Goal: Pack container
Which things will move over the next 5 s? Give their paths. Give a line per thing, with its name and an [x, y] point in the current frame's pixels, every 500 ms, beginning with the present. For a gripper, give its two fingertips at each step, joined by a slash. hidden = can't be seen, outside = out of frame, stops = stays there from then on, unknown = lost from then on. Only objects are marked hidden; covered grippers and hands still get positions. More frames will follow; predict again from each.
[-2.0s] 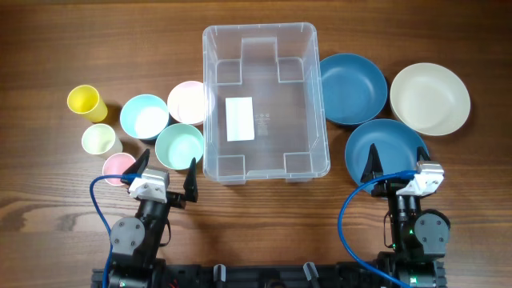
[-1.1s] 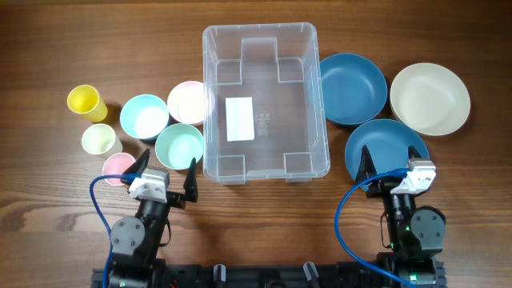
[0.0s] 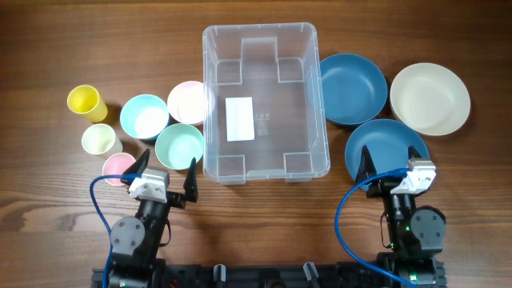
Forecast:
robot's right gripper: [366, 147]/[409, 147] [366, 147]/[409, 147] [366, 147]/[409, 147] [372, 141]/[416, 142] [376, 138]/[418, 140] [384, 116]/[428, 125] [412, 127]/[452, 147] [412, 136]/[452, 157] [413, 154]/[448, 174] [406, 159]/[426, 172] [412, 166]/[417, 169]

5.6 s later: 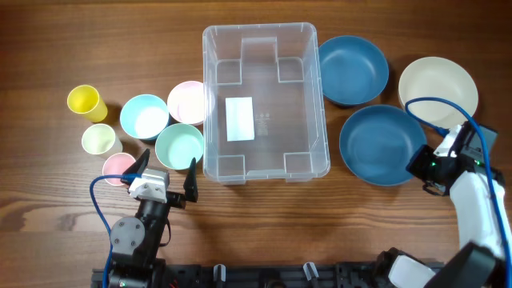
dark blue plate: [382, 145] [400, 107] [369, 66] [293, 48] [256, 60] [256, 75] [257, 89] stops
robot's right gripper: [417, 165]/[417, 165] [451, 124]/[451, 124] [417, 66]/[417, 66] [319, 31]/[320, 31] [297, 46]/[297, 46] [292, 63]/[292, 63] [278, 62]/[296, 57] [337, 27]/[363, 25] [504, 61]/outside [482, 97]/[505, 117] [460, 105]/[481, 122]

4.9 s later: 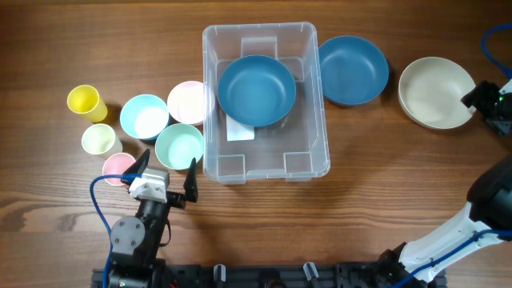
cream plate: [438, 93] [438, 93] [438, 93] [437, 86] [450, 52] [402, 26] [278, 57] [258, 90] stops
robot's right gripper: [464, 101]/[486, 119] [456, 113]/[470, 125] [461, 117]/[465, 121] [462, 120]/[462, 121] [496, 95]/[496, 95] [418, 24]/[418, 24] [296, 49]/[296, 49] [282, 54]/[302, 50] [391, 34]/[421, 41] [371, 74]/[395, 84] [369, 81]/[385, 88]

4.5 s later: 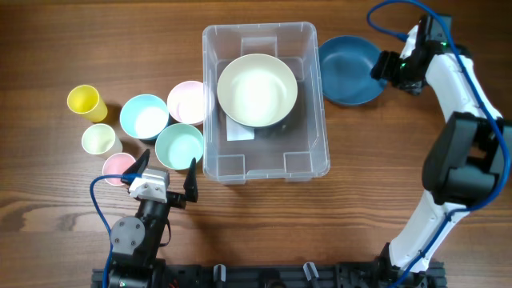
dark blue plate: [353, 70] [351, 70] [349, 76] [361, 67] [321, 55] [270, 61] [255, 86] [257, 90] [257, 90] [258, 89] [258, 80]
robot's right gripper: [371, 74]/[395, 84] [369, 81]/[385, 88] [378, 88]/[379, 88] [392, 86]/[392, 86] [399, 31]/[399, 31] [307, 60]/[307, 60] [279, 74]/[303, 70] [270, 83]/[278, 81] [235, 117]/[235, 117] [244, 138]/[245, 137] [258, 129]/[259, 129]

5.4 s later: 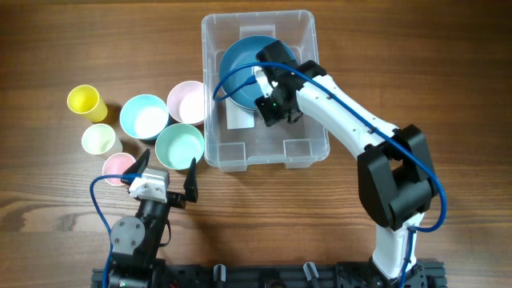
robot's left gripper: [149, 150]/[192, 158] [149, 150]/[192, 158] [149, 150]/[192, 158] [149, 150]/[192, 158] [149, 150]/[192, 158] [149, 150]/[192, 158] [149, 150]/[192, 158] [169, 147]/[210, 166] [144, 142]/[188, 152] [119, 133]/[168, 139] [104, 182]/[132, 150]
robot's right gripper: [268, 113]/[269, 113] [256, 119]/[256, 118] [297, 94]/[304, 92] [346, 76]/[390, 78] [352, 75]/[396, 75] stops

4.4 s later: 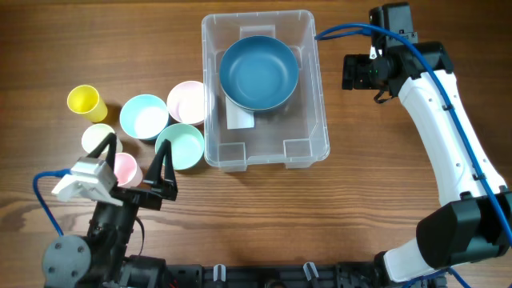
pink cup: [122, 170] hidden hidden [122, 170] [122, 170] [122, 170] [122, 170] [122, 170] [122, 164] [143, 145] [237, 109]
robot's left gripper: [116, 132]/[166, 138] [103, 177]/[135, 148] [91, 182]/[118, 144] [94, 188]/[118, 151] [96, 196]/[119, 160] [98, 194]/[117, 163] [100, 192]/[116, 166] [112, 184]/[116, 178] [123, 185]/[123, 184] [120, 147]/[121, 146] [223, 80]/[226, 80]

